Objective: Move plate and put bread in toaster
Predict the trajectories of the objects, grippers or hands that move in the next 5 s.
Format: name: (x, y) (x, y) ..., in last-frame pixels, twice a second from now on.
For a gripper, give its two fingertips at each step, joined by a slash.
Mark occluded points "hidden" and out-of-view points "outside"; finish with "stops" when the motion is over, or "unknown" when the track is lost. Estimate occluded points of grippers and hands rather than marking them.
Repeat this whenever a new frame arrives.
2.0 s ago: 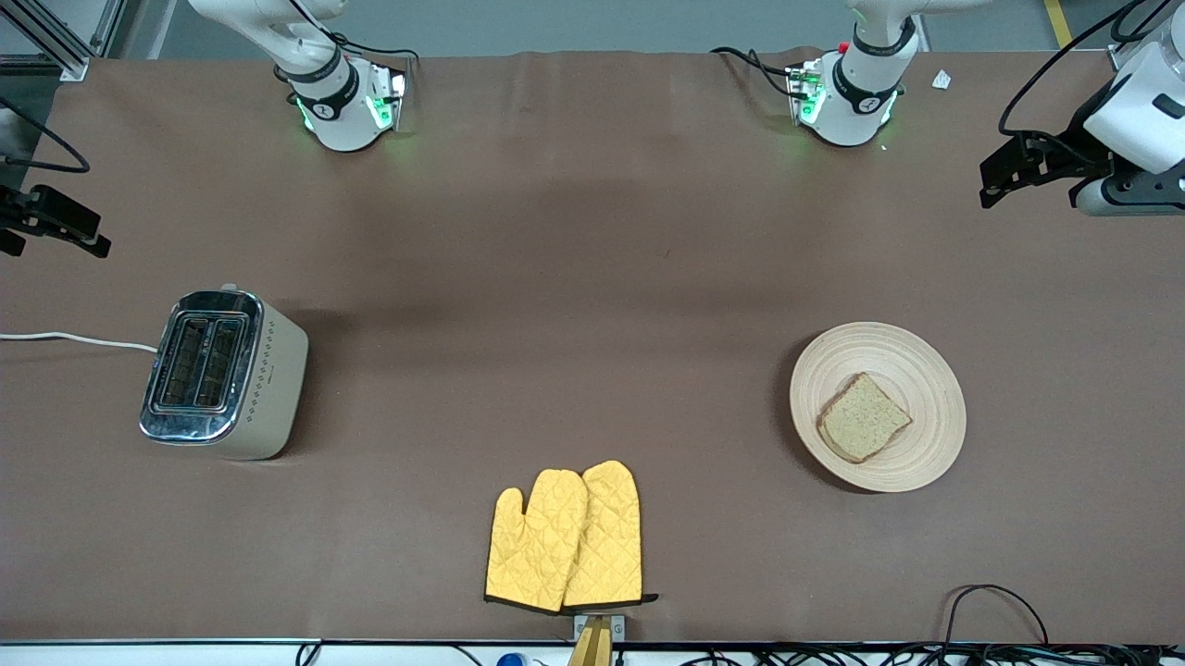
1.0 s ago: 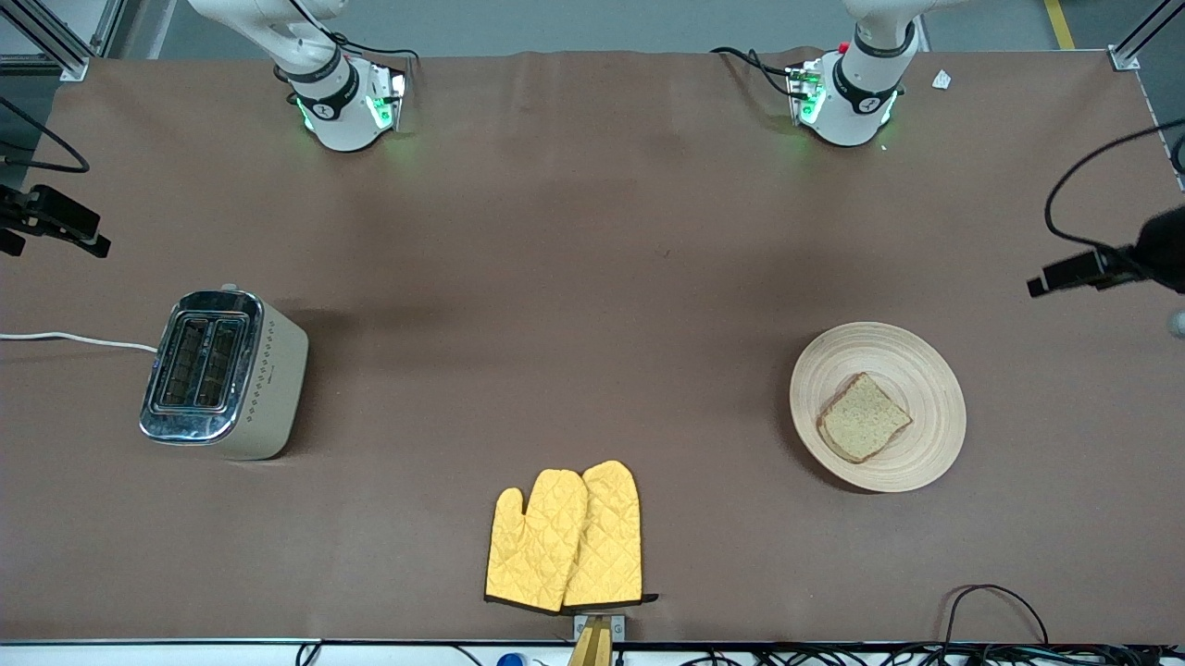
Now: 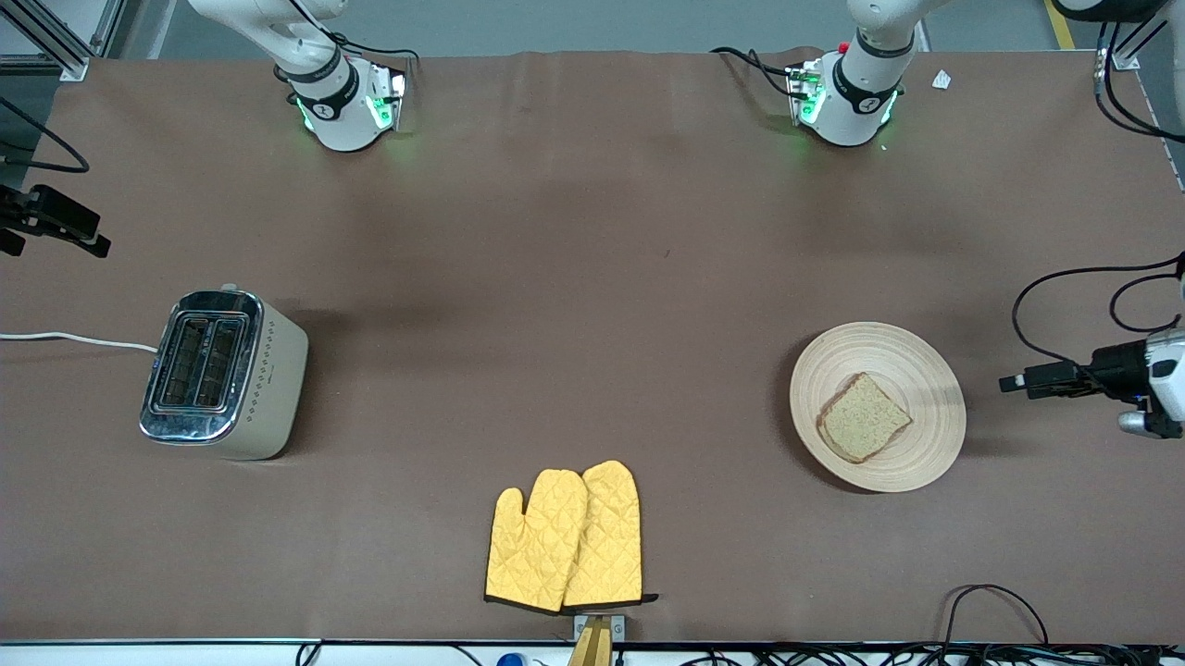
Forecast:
round wooden plate: (878, 407) (876, 407) (875, 407) (862, 405) (814, 397) (766, 390) (681, 380) (589, 367) (568, 359) stops
slice of bread: (863, 418) (861, 418) (860, 418) (847, 416) (797, 407) (748, 397) (664, 389) (572, 376) (554, 368) stops
robot's left gripper: (1002, 387)/(1027, 394) (967, 399)/(982, 402) (950, 407)/(959, 408) (943, 413)/(946, 414) (936, 415)/(938, 416) (857, 416)/(858, 418) (757, 406)/(759, 408) (656, 384)/(658, 386) (636, 376)/(639, 377) (638, 386)/(651, 393) (742, 412)/(771, 419)
robot's right gripper: (18, 248)/(99, 250) (19, 248)/(99, 250) (19, 248)/(99, 250) (19, 248)/(99, 250) (19, 248)/(99, 250) (19, 248)/(99, 250) (19, 248)/(99, 250) (18, 248)/(98, 250) (18, 248)/(98, 250) (20, 245)/(100, 248) (95, 252)/(172, 244)

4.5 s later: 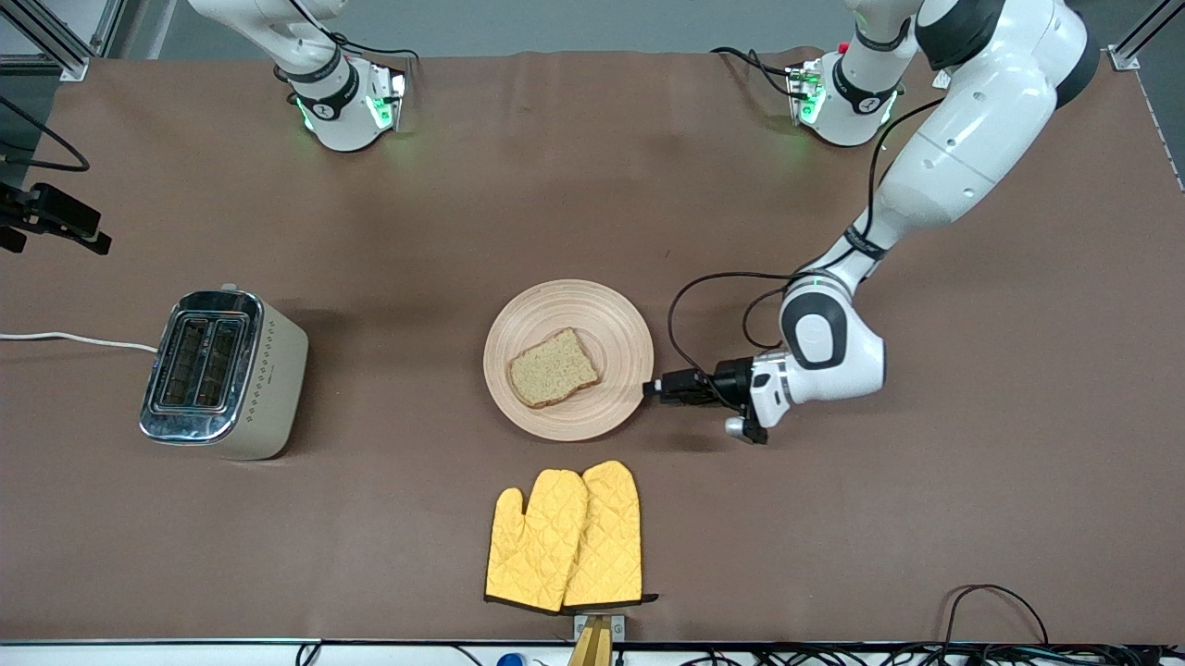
slice of bread: (554, 368) (554, 368) (554, 368) (554, 368) (554, 368) (554, 368) (554, 368) (547, 369) (449, 373) (314, 377) (209, 373)
robot's left gripper: (641, 389)/(656, 396) (755, 411)/(785, 418) (854, 388)/(910, 391) (949, 323)/(1022, 322) (986, 285)/(1069, 283) (995, 228)/(1077, 224) (991, 215)/(1070, 210) (989, 216)/(1068, 211) (992, 216)/(1071, 211) (989, 216)/(1068, 211) (978, 214)/(1056, 211)
robot's right gripper: (20, 245)/(100, 247) (113, 253)/(190, 243) (303, 319)/(368, 309) (419, 380)/(476, 370) (486, 388)/(526, 384) (501, 382)/(532, 379) (502, 385)/(530, 383) (514, 383)/(518, 383) (441, 380)/(445, 380) (278, 381)/(282, 381) (144, 375)/(148, 375)

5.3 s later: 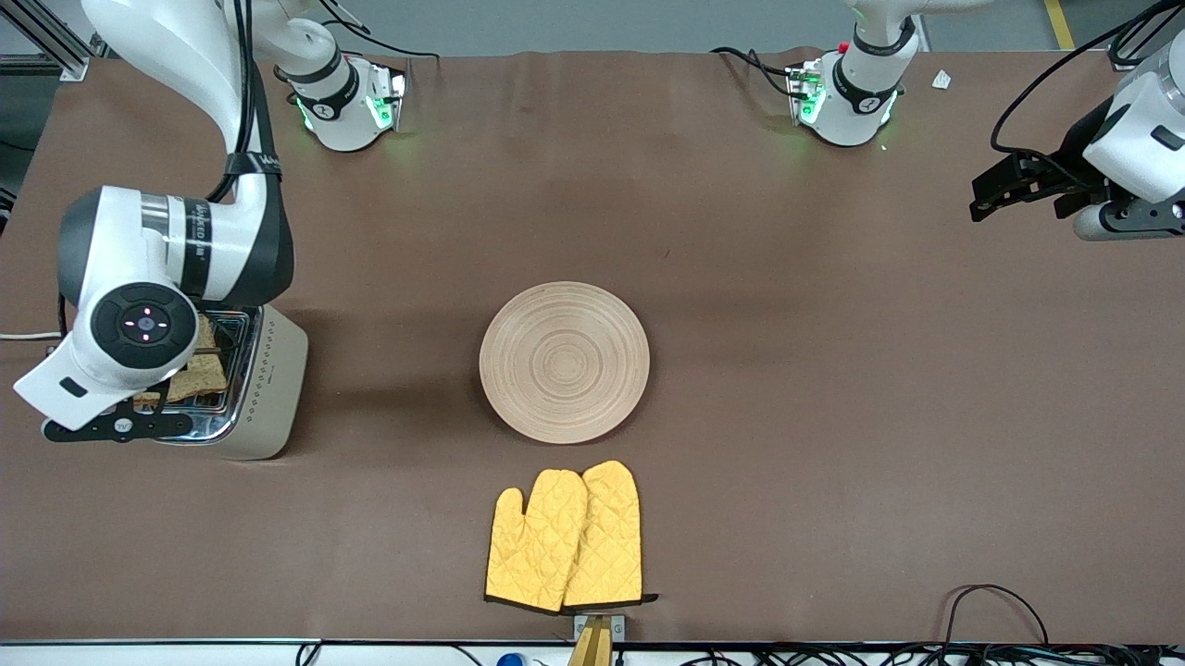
slice of bread: (180, 366) hidden hidden (159, 349) (148, 346) hidden hidden (213, 368) stops
robot's right gripper: (106, 366)/(111, 366) (124, 360)/(129, 361) (142, 368)/(146, 369) (109, 363)/(114, 363) (104, 352)/(108, 352) (154, 357)/(158, 358) (164, 362)/(193, 371) (114, 339)/(192, 353) (63, 302)/(139, 310) (20, 279)/(96, 289) (19, 248)/(96, 255)

